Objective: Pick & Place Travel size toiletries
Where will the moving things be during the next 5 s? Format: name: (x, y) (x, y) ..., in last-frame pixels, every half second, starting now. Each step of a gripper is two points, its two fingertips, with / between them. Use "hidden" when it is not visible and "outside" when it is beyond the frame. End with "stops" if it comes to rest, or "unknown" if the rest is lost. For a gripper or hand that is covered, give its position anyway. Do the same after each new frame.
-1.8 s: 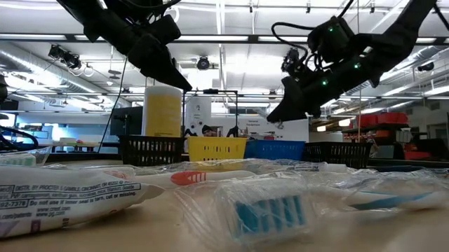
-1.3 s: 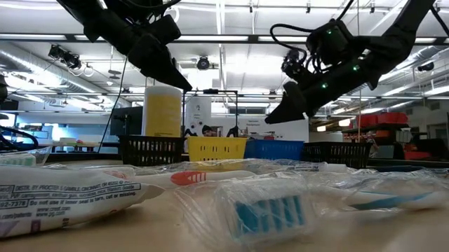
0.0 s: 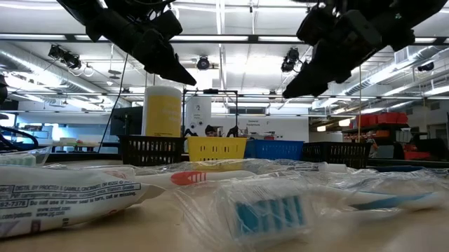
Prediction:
toothbrush in clear wrapper: (302, 167) (302, 167) (302, 167) (302, 167) (302, 167) (302, 167) (302, 167) (304, 167) (302, 144) (314, 123) (340, 126)
robot's right gripper: (289, 91)/(284, 97) (291, 101)/(283, 110) (336, 109)/(313, 120) (330, 113)/(308, 121) (322, 109)/(305, 113) (309, 120)/(304, 124) (302, 146)/(301, 147) (299, 176)/(299, 174) (298, 169)/(299, 169) (311, 104)/(313, 106) (332, 135)/(335, 135)

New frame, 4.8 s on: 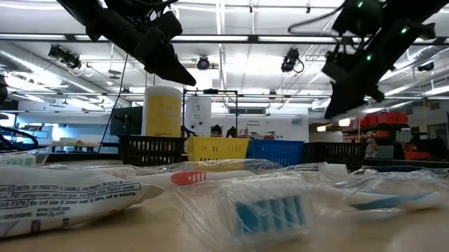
toothbrush in clear wrapper: (334, 117) (348, 139) (345, 142) (343, 145) (343, 145) (343, 145) (343, 145) (343, 145) (343, 145) (343, 145) hidden
robot's left gripper: (195, 84)/(195, 82) (195, 84)/(195, 82) (195, 84)/(195, 82) (194, 85)/(195, 81) (193, 78)/(192, 70) (192, 76)/(190, 68) (188, 87)/(186, 82) (182, 93)/(180, 90) stops
robot's right gripper: (327, 119)/(329, 120) (335, 145)/(337, 146) (290, 100)/(295, 103) (273, 74)/(273, 81) (265, 80)/(259, 93) (296, 94)/(285, 109) (313, 132)/(304, 142) (305, 136)/(302, 147) (292, 126)/(291, 139) (316, 159)/(312, 168) (330, 186)/(323, 185)

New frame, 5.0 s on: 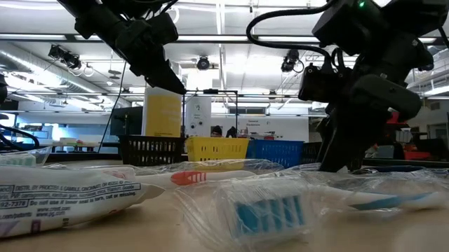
small white toothpaste tube: (317, 169) (295, 147) (248, 99) (236, 72) (233, 69) (229, 69) (225, 70) (205, 82) (175, 102) (145, 123) (139, 132)
robot's left gripper: (184, 92)/(182, 88) (194, 81)/(194, 77) (196, 82)/(198, 77) (207, 68)/(211, 57) (214, 68)/(218, 58) (216, 64)/(219, 54) (215, 65)/(215, 65) (206, 83)/(206, 83) (152, 92)/(152, 92) (136, 128)/(136, 127) (145, 127)/(146, 124)
robot's right gripper: (330, 186)/(323, 185) (299, 151)/(296, 151) (251, 97)/(253, 94) (243, 81)/(245, 76) (241, 76)/(244, 72) (236, 69)/(238, 66) (230, 77)/(233, 73) (232, 95)/(236, 91) (245, 115)/(250, 112) (240, 109)/(244, 107) (237, 106)/(238, 108)

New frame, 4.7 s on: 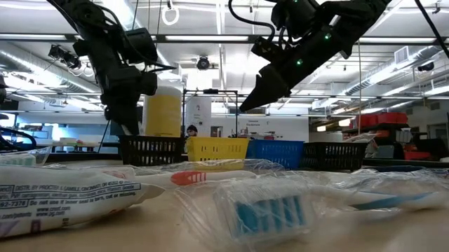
small white toothpaste tube: (133, 131) (142, 133) stops
slim dark comb: (395, 169) (395, 169) (395, 169) (395, 169) (389, 166) (345, 143) (257, 97) (223, 115) hidden hidden hidden
robot's left gripper: (134, 137)/(135, 135) (156, 111)/(158, 108) (171, 91)/(172, 86) (168, 82)/(167, 78) (167, 75)/(166, 70) (171, 73)/(170, 69) (188, 57)/(188, 56) (186, 58)/(188, 60) (185, 62)/(188, 64) (153, 41)/(154, 41) (137, 51)/(138, 50)
robot's right gripper: (240, 110)/(244, 107) (243, 104)/(241, 111) (345, 132)/(346, 141) (389, 169)/(402, 168) (393, 179)/(398, 179) (318, 132)/(318, 134) (238, 78)/(240, 79) (219, 118)/(221, 120) (218, 128)/(222, 130) (223, 127)/(229, 130) (240, 93)/(242, 101)

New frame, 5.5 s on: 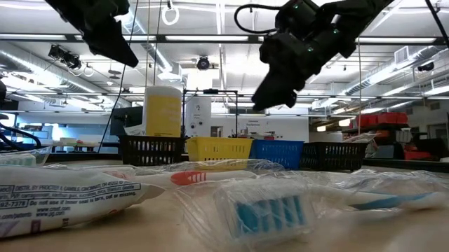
small silver nail clipper: hidden hidden hidden hidden hidden hidden (358, 176) (352, 177) (293, 94) hidden hidden
robot's left gripper: (135, 65)/(137, 62) (160, 56)/(161, 50) (173, 82)/(173, 78) (167, 98)/(161, 92) (178, 106)/(172, 96) (175, 106)/(169, 95) (178, 106)/(174, 96) (178, 106)/(174, 96) (185, 101)/(182, 91) (189, 96)/(185, 86) (191, 95)/(186, 85)
robot's right gripper: (252, 101)/(254, 110) (290, 110)/(288, 121) (319, 109)/(314, 122) (328, 104)/(318, 118) (342, 93)/(326, 111) (403, 126)/(364, 129) (365, 185)/(335, 176) (353, 202)/(336, 196) (269, 77)/(270, 74) (265, 121)/(269, 121) (265, 144)/(270, 143)

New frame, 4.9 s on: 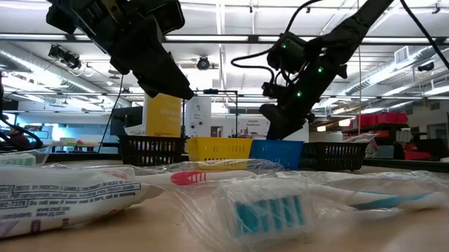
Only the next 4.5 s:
wrapped blue and white toothbrush: (317, 205) (317, 205) (317, 205) (308, 202) (293, 197) (301, 186) (323, 162) (346, 138) stops
white Crest toothpaste tube: (69, 199) (69, 199) (69, 199) (69, 199) (57, 197) (37, 196) (35, 196) stops
robot's left gripper: (190, 95)/(186, 85) (194, 91)/(190, 81) (201, 85)/(196, 77) (209, 80)/(207, 73) stops
robot's right gripper: (266, 144)/(271, 143) (259, 142)/(264, 140) (325, 104)/(304, 114) (419, 214)/(364, 207) (368, 218)/(349, 214) (357, 141)/(349, 143) (331, 78)/(331, 78) (357, 132)/(359, 132) (343, 135)/(344, 135) (338, 135)/(342, 134)

